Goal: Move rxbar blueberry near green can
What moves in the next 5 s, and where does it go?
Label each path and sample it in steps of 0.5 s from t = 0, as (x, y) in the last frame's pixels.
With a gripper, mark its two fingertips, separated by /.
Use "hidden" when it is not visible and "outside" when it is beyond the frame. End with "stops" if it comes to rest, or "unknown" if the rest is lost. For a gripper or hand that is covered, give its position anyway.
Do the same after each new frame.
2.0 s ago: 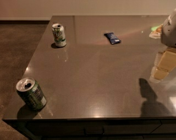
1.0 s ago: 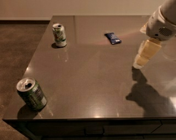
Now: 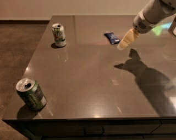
robot gripper: (119, 48)/(135, 26) (115, 45)/(134, 25) (112, 43)/(133, 26) (108, 42)/(129, 27) (106, 42)/(126, 29) (104, 41)/(125, 30) (103, 41)/(123, 31) (106, 42)/(120, 35) (109, 40)/(116, 37) stops

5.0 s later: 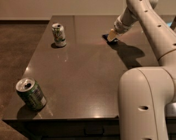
blue snack bar: (110, 38) (107, 38) (102, 41) (97, 46) (94, 50) (92, 53) (92, 54) (89, 59) (85, 71) (78, 83) (71, 92)
robot gripper: (109, 41)/(115, 37) (107, 41)/(111, 35) (103, 44)/(105, 39) (99, 50)/(99, 43) (97, 54)/(97, 46) (96, 57)/(95, 48) (95, 58)/(93, 49) (93, 63)/(91, 53) (89, 75)/(86, 64) (83, 87)/(78, 76) (76, 96)/(71, 84)

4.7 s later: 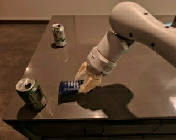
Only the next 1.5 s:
blue snack bar: (75, 87) (69, 94) (66, 101) (66, 103)
robot gripper: (81, 92)/(75, 80) (74, 98)/(69, 86) (71, 105)/(66, 92) (76, 114)/(63, 85)

